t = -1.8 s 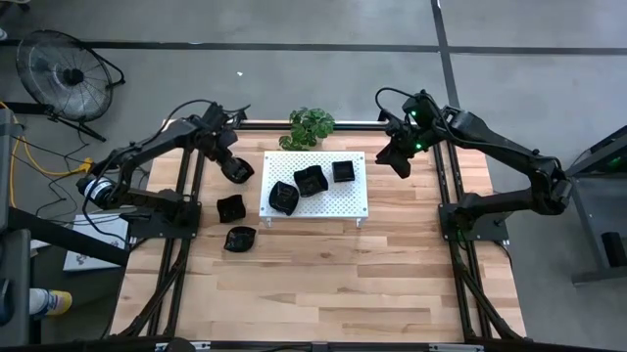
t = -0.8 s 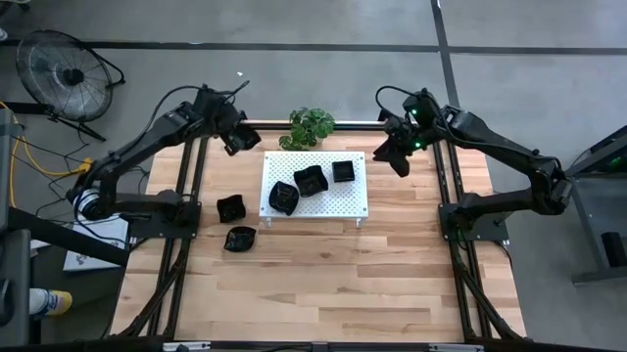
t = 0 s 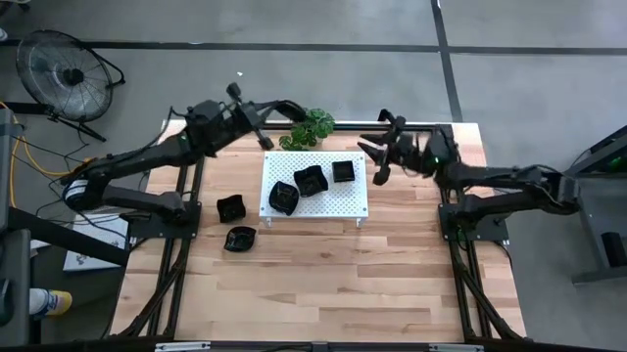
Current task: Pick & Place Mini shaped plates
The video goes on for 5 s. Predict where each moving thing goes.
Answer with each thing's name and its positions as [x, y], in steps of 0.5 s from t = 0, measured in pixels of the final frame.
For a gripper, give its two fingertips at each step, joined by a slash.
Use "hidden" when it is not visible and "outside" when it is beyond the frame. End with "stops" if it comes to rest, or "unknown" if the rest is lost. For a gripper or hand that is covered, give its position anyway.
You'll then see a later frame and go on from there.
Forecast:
black leaf-shaped mini plate: [291, 110] [308, 113] [324, 115] [332, 116] [334, 116] [336, 116] [336, 115] [336, 116] [335, 120] [331, 119] [316, 118]
robot's left gripper: [277, 99]/[277, 99] [304, 99]/[304, 99] [315, 106]/[315, 106] [317, 108]/[317, 108] [317, 109]/[317, 109] [319, 112]/[319, 112] [319, 112]/[319, 113] [320, 114]/[320, 114] [321, 114]/[321, 114] [318, 110]/[318, 110] [309, 102]/[309, 102]
robot's right gripper: [357, 142]/[359, 136] [353, 142]/[356, 136] [344, 131]/[349, 123] [339, 129]/[345, 119] [342, 124]/[344, 121] [345, 121]/[345, 121] [344, 122]/[344, 122] [344, 122]/[344, 121] [339, 130]/[344, 121] [339, 131]/[345, 121] [348, 127]/[354, 116]

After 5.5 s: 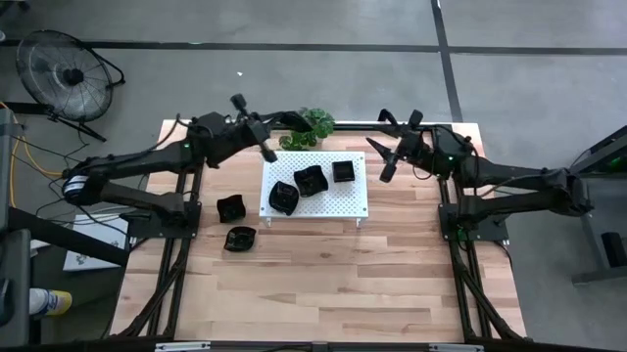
black leaf-shaped mini plate: [295, 121] [276, 136] [272, 157] [267, 190] [270, 191] [274, 192] [277, 194] [281, 196] stops
robot's left gripper: [281, 109]/[281, 109] [266, 121]/[266, 121] [263, 135]/[263, 135] [264, 176]/[264, 176] [269, 174]/[269, 174] [280, 169]/[280, 169] [284, 175]/[284, 175] [287, 177]/[287, 177] [288, 180]/[288, 180] [287, 177]/[287, 178] [276, 174]/[275, 178]
robot's right gripper: [365, 138]/[371, 127] [366, 146]/[371, 135] [366, 153]/[370, 142] [366, 165]/[369, 155] [366, 172]/[368, 162] [368, 176]/[370, 166] [370, 179]/[372, 169] stops

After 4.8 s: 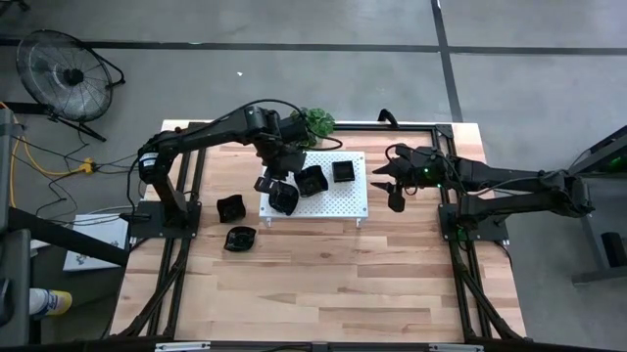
robot's left gripper: [286, 175]/[284, 178] [264, 168]/[263, 172] [242, 177]/[241, 181] [233, 197]/[233, 201] [240, 190]/[241, 197] [233, 191]/[234, 200] [230, 193]/[231, 201] [228, 196]/[229, 204] [229, 199]/[229, 200] [229, 196]/[229, 196] [223, 184]/[223, 184]
robot's right gripper: [369, 183]/[371, 173] [369, 184]/[371, 174] [372, 196]/[373, 186] [377, 199]/[378, 188] stops

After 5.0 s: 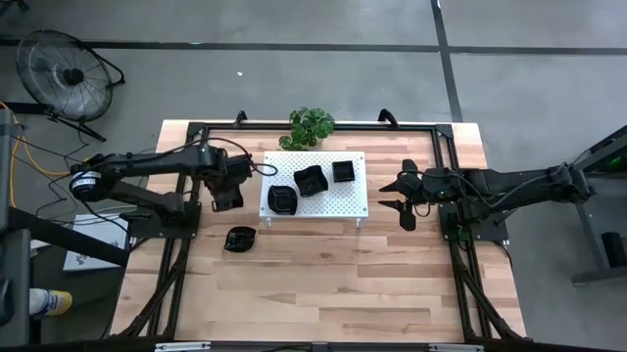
black square mini plate: [228, 197] [245, 175] [256, 159] [275, 151] [298, 145] [318, 141] [326, 144] [329, 147] [329, 147] [329, 147] [333, 143]
robot's left gripper: [223, 184]/[223, 184] [237, 162]/[237, 162] [242, 148]/[242, 148] [257, 138]/[257, 138] [278, 144]/[278, 144] [298, 139]/[298, 139] [306, 141]/[306, 141] [310, 143]/[310, 143] [310, 143]/[310, 143] [310, 143]/[310, 143] [317, 142]/[317, 142]
robot's right gripper: [377, 202]/[378, 192] [377, 202]/[378, 192] [377, 197]/[379, 187] [371, 179]/[374, 168] [365, 179]/[370, 168] [342, 170]/[348, 159] [335, 159]/[340, 149] [335, 156]/[340, 147] [335, 156]/[340, 147] [337, 153]/[341, 147] [340, 148]/[341, 146]

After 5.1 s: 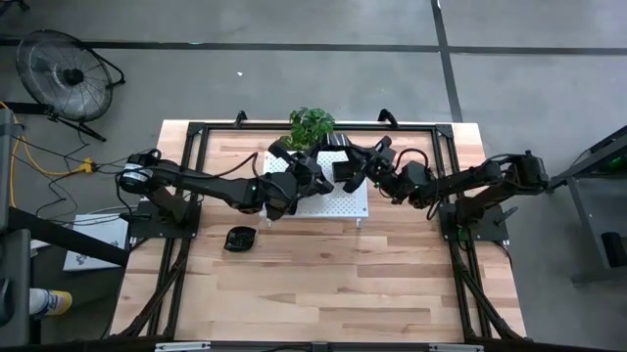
black square mini plate: [334, 142] [333, 144] [332, 148] [325, 153] [323, 153] [327, 150] [315, 167] [312, 174] [312, 178] stops
robot's left gripper: [318, 142]/[318, 142] [320, 143]/[324, 147] [315, 143]/[324, 156] [294, 145]/[303, 157] [264, 161]/[274, 174] [251, 161]/[262, 173] [252, 165]/[260, 179] [248, 170]/[254, 184] stops
robot's right gripper: [341, 146]/[341, 146] [340, 147]/[340, 147] [337, 149]/[337, 149] [334, 149]/[334, 149] [327, 148]/[327, 148] [334, 136]/[334, 136] [322, 156]/[322, 156] [318, 163]/[318, 163] [317, 168]/[317, 168] [320, 174]/[320, 174] [316, 174]/[320, 171]

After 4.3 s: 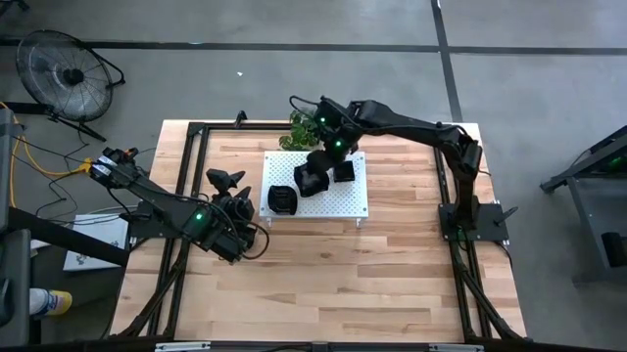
robot's left gripper: [245, 170]/[251, 184] [244, 170]/[250, 184] [244, 171]/[250, 185] [243, 173]/[249, 187] [242, 174]/[249, 188] [237, 183]/[240, 198] [240, 218]/[239, 235] [237, 234]/[236, 250] [238, 240]/[237, 256] stops
robot's right gripper: [318, 170]/[318, 170] [316, 173]/[318, 173] [320, 165]/[324, 160] [335, 141]/[339, 134] [379, 123]/[383, 113] [406, 155]/[408, 146] [410, 178]/[410, 169] [411, 183]/[411, 174] stops

